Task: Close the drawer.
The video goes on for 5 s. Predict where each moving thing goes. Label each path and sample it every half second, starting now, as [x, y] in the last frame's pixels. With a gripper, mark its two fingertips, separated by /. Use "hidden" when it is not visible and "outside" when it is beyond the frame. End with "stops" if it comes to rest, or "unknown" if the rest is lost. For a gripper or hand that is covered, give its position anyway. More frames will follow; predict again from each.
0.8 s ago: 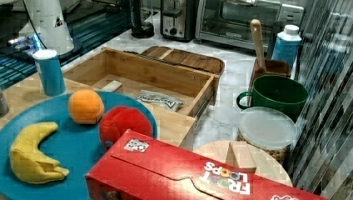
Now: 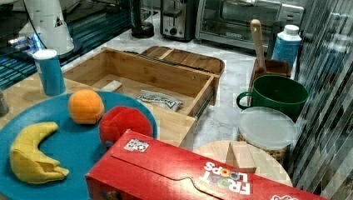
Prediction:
wooden drawer with black handle: [140, 88] [140, 88] [140, 88] [140, 88] [140, 88] [140, 88] [136, 92] [130, 98] [116, 109] hidden hidden
small printed packet: [159, 101] [159, 101] [159, 101] [159, 101] [159, 101] [159, 101] [156, 104] [153, 108] hidden hidden hidden
small rectangular wooden block: [111, 89] [111, 89] [111, 89] [111, 89] [111, 89] [111, 89] [106, 93] [101, 96] hidden hidden hidden
black robot gripper: outside outside outside outside outside [166, 62]/[168, 60] [163, 67]/[165, 65] [159, 73]/[161, 71] [151, 85]/[153, 82] [140, 95]/[143, 92] [129, 104]/[132, 101]

